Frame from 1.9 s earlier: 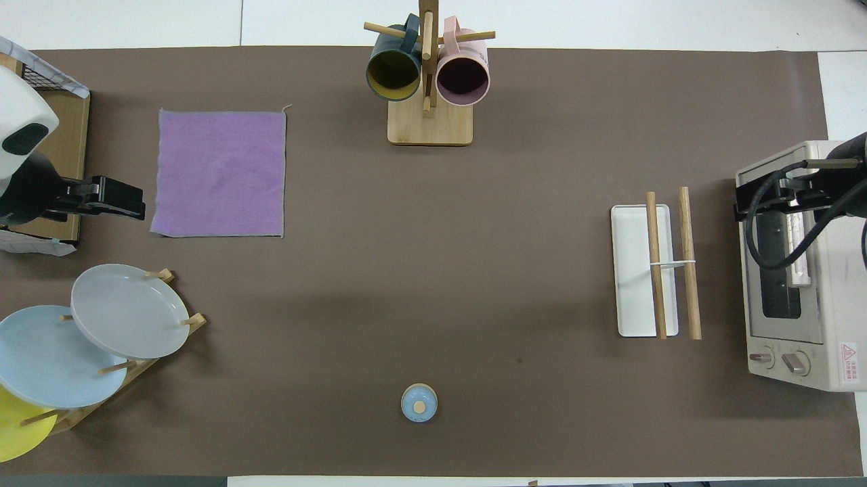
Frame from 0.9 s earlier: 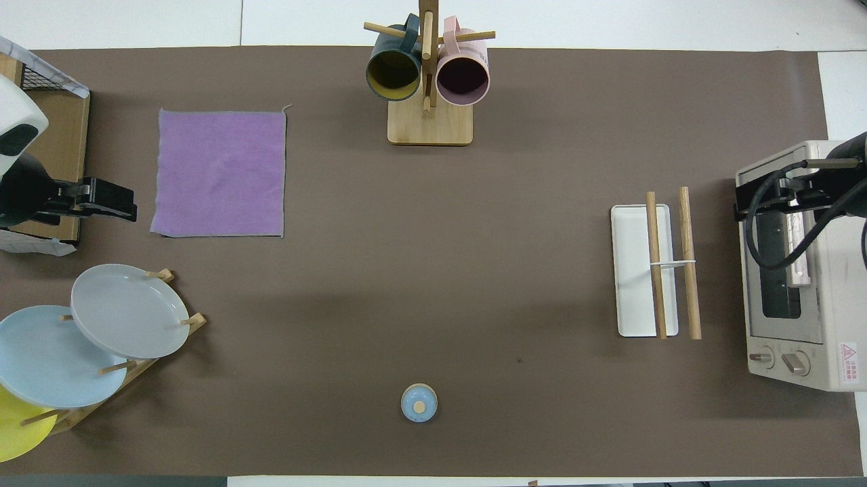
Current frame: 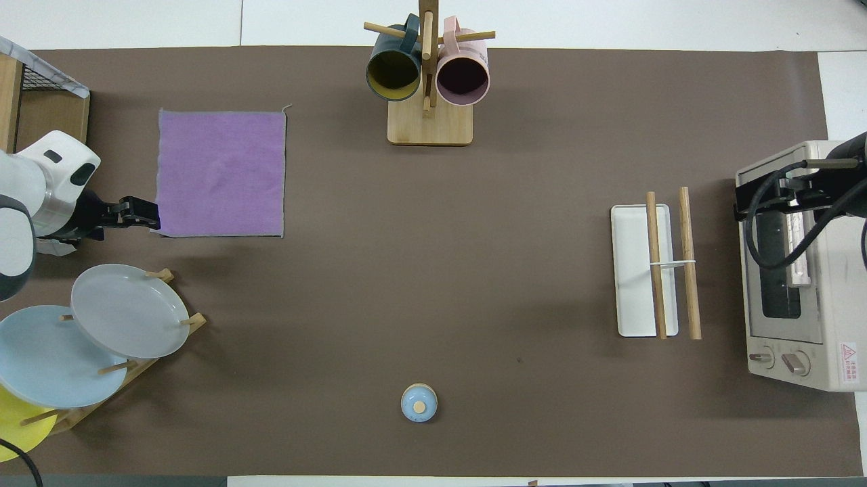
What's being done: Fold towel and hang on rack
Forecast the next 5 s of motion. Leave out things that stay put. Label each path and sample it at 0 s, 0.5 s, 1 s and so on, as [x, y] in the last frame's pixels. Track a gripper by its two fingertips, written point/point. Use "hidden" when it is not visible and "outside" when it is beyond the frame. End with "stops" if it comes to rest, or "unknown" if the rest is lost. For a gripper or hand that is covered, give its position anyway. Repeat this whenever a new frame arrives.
purple and grey towel: [221, 173] [221, 173] [221, 173] [221, 173] [221, 173] [222, 173] [242, 177] [259, 183] stops
robot's left gripper: [158, 219]/[107, 230] [170, 211]/[126, 226] [172, 215]/[138, 227] [170, 218]/[146, 228] [162, 223]/[158, 224] [165, 222]/[164, 222] [214, 208]/[213, 208] [275, 239]/[274, 239] [274, 238]/[248, 232] [245, 212]/[197, 212] [251, 213]/[209, 217]

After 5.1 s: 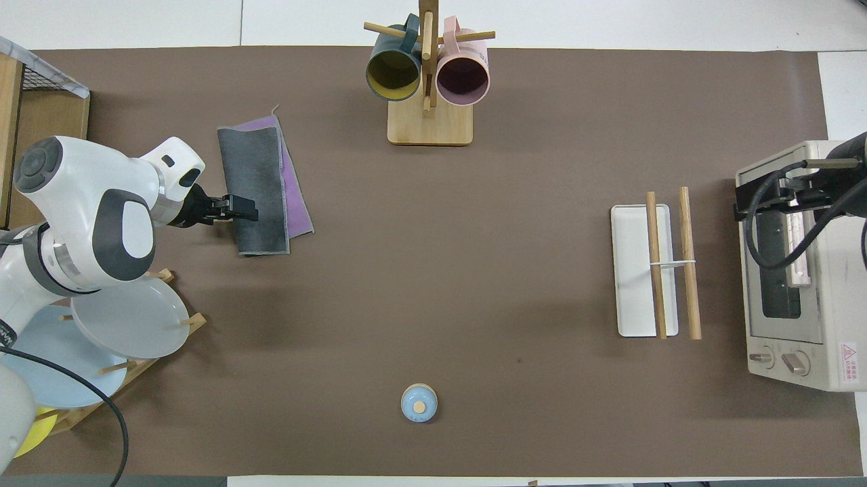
purple and grey towel: [264, 185] [264, 185] [264, 185] [264, 185] [264, 185] [261, 183] [269, 200] [304, 206] [347, 217] [368, 223] [363, 221]
robot's left gripper: [252, 213]/[211, 217] [255, 215]/[220, 218] [253, 214]/[226, 218] [250, 216]/[241, 217] [246, 214]/[245, 214] [237, 188]/[236, 189] [256, 184]/[255, 185] [295, 185]/[295, 187] [347, 192]/[347, 194] [361, 200]/[361, 202] [361, 199]/[361, 200]
robot's right gripper: [815, 214]/[740, 212] [790, 217]/[716, 219] [745, 225]/[676, 219] [627, 221]/[570, 198] [539, 240]/[494, 200] [511, 237]/[480, 182] [480, 221]/[474, 153] [419, 230]/[421, 161] [396, 225]/[403, 154] [386, 239]/[391, 171] [389, 237]/[388, 177]

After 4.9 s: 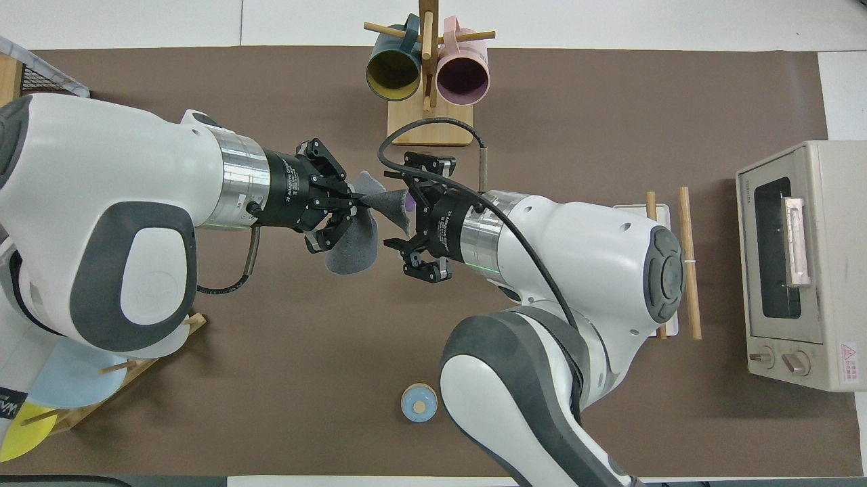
purple and grey towel: [363, 222] [362, 219] [360, 220] [422, 262] [549, 251] [618, 250] [669, 254] [677, 252] [675, 260] [673, 261] [667, 263]
robot's left gripper: [361, 199]/[361, 201] [361, 198]/[361, 200] [361, 196]/[361, 201] [339, 171]/[340, 230] [252, 163]/[237, 224] [198, 167]/[158, 209] [134, 170]/[68, 185] [132, 204]/[63, 207] [125, 207]/[55, 210] [117, 208]/[44, 211] [116, 208]/[44, 211]
robot's right gripper: [389, 239]/[390, 175] [384, 214]/[384, 199] [384, 208]/[384, 206] [425, 241]/[424, 240] [565, 242]/[564, 242] [680, 250]/[679, 250] [723, 250]/[721, 250] [737, 257]/[735, 258] [735, 267]/[733, 267] [733, 274]/[732, 274] [741, 272]/[725, 274]

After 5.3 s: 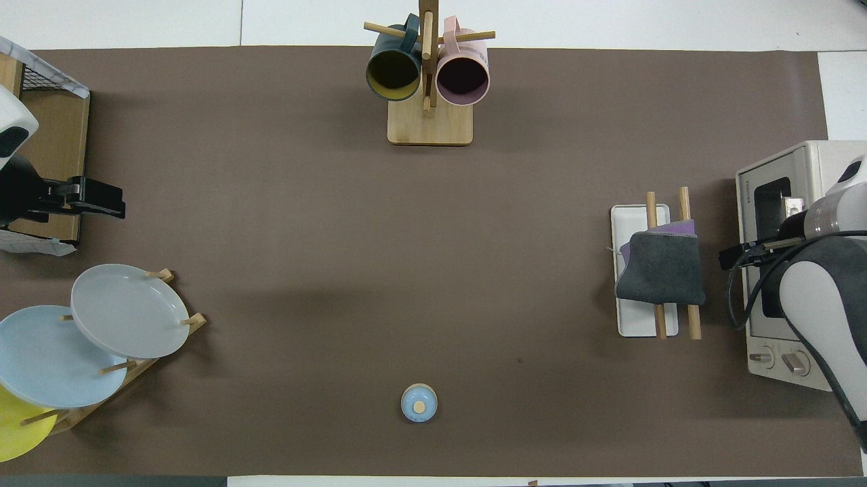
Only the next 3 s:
robot's right gripper: [766, 257]/[723, 264] [808, 223]/[737, 237] [800, 216]/[726, 225] [825, 200]/[746, 208] [831, 201]/[751, 210] stops

